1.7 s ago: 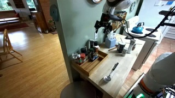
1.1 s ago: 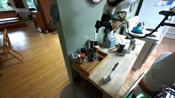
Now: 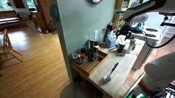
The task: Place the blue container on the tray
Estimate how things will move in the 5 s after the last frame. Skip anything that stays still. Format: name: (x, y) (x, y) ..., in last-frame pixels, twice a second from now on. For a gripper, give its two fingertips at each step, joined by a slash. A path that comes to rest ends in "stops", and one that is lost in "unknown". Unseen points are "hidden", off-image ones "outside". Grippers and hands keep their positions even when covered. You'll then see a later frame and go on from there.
blue salt container: (121, 47) (121, 47) (121, 47) (121, 47) (121, 47) (121, 47) (121, 47) (121, 47) (119, 46) (118, 45) (116, 44)
gripper: (125, 41)/(117, 39) (124, 40)/(117, 39) (125, 43)/(117, 42) (125, 45)/(117, 43) (125, 46)/(118, 44) (125, 46)/(118, 44) (125, 46)/(119, 44) (125, 46)/(119, 44) (125, 45)/(119, 44) (123, 43)/(116, 42) (120, 41)/(113, 40)

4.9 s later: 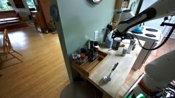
blue salt container: (116, 44) (112, 45) (107, 45) (106, 48) (104, 49) (103, 49) (102, 50) (101, 50) stops
gripper: (121, 41)/(114, 41) (115, 39)/(108, 39) (111, 42)/(104, 42) (110, 44)/(104, 44) (107, 45)/(101, 46) (106, 46)/(100, 46) (105, 46)/(99, 47) (105, 47)/(98, 48) (104, 47)/(97, 48) (103, 46)/(97, 47) (103, 45)/(96, 47)

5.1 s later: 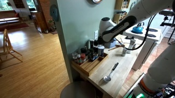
gripper: (103, 45)/(96, 47) (105, 47)/(98, 48) (109, 46)/(102, 47) (110, 49)/(104, 52) (109, 52)/(105, 54) (105, 54)/(104, 54) (103, 54)/(103, 54) (105, 56)/(105, 56) (107, 53)/(106, 54) (110, 48)/(106, 49) (114, 46)/(108, 45)

